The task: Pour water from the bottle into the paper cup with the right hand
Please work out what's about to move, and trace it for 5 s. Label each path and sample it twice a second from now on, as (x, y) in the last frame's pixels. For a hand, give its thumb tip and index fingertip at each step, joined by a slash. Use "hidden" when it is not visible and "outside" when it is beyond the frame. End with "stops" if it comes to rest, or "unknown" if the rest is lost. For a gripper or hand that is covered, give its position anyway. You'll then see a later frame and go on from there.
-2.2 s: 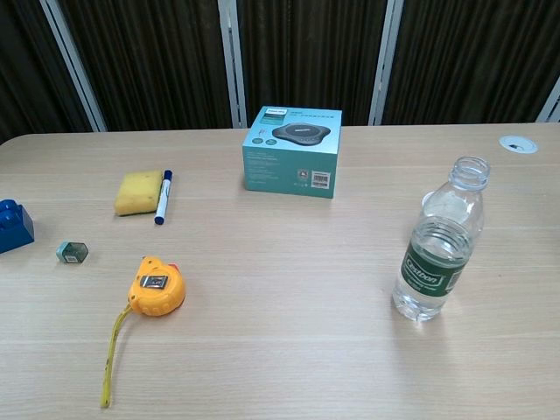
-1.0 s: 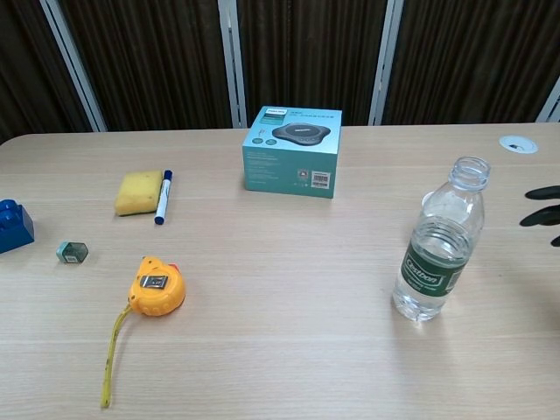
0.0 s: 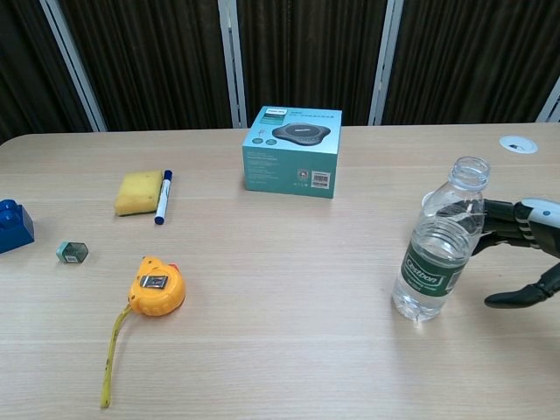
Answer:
clear plastic water bottle with green label: (440, 242) (437, 244) (436, 245) (436, 245) (459, 236) (524, 196) (551, 174) (549, 175) (546, 177) (545, 175) (546, 168)
right five-fingered robot hand: (485, 302)/(435, 212) (461, 300)/(418, 217) (441, 301)/(403, 226) (419, 289)/(389, 232) (429, 269)/(410, 237) (503, 228)/(481, 199) (533, 205)/(517, 174) (526, 207)/(517, 158) (529, 205)/(514, 151) (533, 201)/(512, 147) (536, 194)/(511, 143)

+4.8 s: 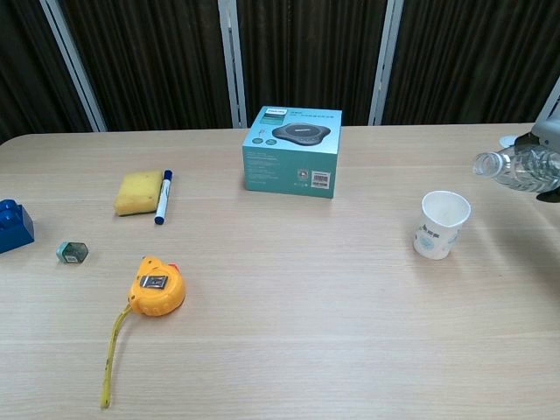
clear plastic water bottle with green label: (547, 171) (544, 164) (547, 164) (547, 163) (548, 162) (545, 164) (541, 154) (543, 152) (493, 208) (435, 251) (434, 261)
right five-fingered robot hand: (536, 197)/(513, 144) (536, 190)/(509, 141) (539, 189)/(511, 140) (540, 188)/(512, 139) (542, 187)/(515, 138) (535, 190)/(514, 140) (519, 182)/(514, 141) (514, 184)/(504, 159) (461, 251)/(443, 231) (411, 296)/(393, 267) (411, 303)/(390, 265)

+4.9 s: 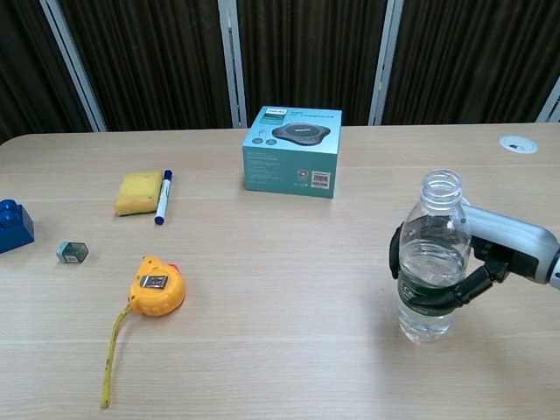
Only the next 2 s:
clear plastic water bottle with green label: (433, 259) (438, 270) (453, 272) stops
right five-fingered robot hand: (409, 301)/(394, 273) (420, 313)/(374, 234) (471, 305)/(412, 190) (533, 305)/(462, 186) outside

